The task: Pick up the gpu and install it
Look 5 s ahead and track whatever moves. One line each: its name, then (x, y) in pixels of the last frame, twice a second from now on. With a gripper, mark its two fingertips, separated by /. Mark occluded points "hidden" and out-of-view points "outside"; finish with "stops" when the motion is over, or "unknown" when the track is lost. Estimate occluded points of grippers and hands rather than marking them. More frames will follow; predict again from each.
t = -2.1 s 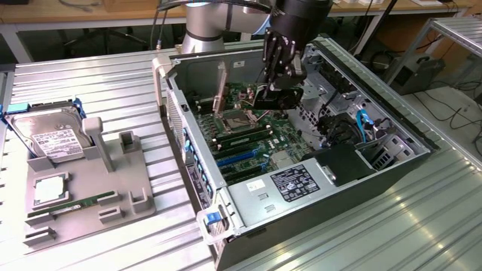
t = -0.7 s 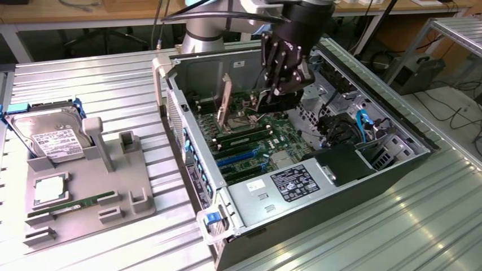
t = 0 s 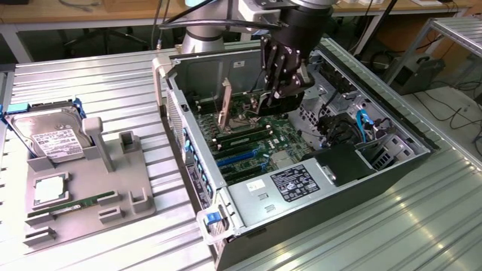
graphics card with metal bracket: (263, 105) (263, 106) (263, 107) (264, 108) (263, 111) (262, 115) (261, 120) (260, 121) stops
robot gripper: (276, 99)/(274, 94) (276, 99)/(274, 95) (276, 100)/(274, 96) (276, 102)/(273, 98) (275, 104)/(273, 99) (274, 108)/(272, 104) (273, 114)/(270, 110) (272, 116)/(270, 111) stops

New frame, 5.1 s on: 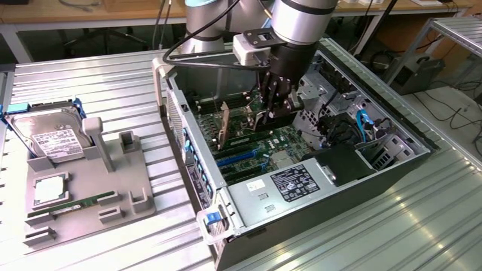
graphics card with metal bracket: (258, 123) (256, 127) (252, 130) (249, 133) (248, 134) (247, 135) stops
robot gripper: (270, 118)/(268, 114) (267, 123)/(265, 118) (263, 127)/(260, 123) (258, 131)/(256, 126) (258, 132)/(256, 127) (257, 133)/(255, 128) (256, 135)/(254, 130) stops

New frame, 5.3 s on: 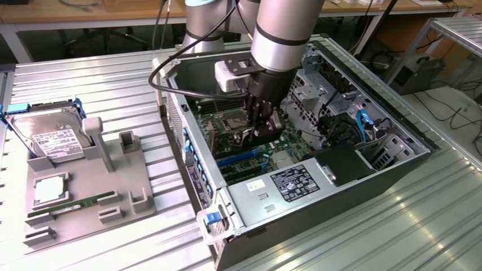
graphics card with metal bracket: (246, 139) (245, 139) (243, 140) (241, 141) (240, 142) (238, 143) (237, 145) stops
robot gripper: (256, 137)/(254, 132) (254, 138)/(252, 133) (253, 139)/(251, 134) (251, 139)/(249, 135) (250, 140)/(247, 136) (247, 141)/(245, 137) (247, 143)/(244, 139) stops

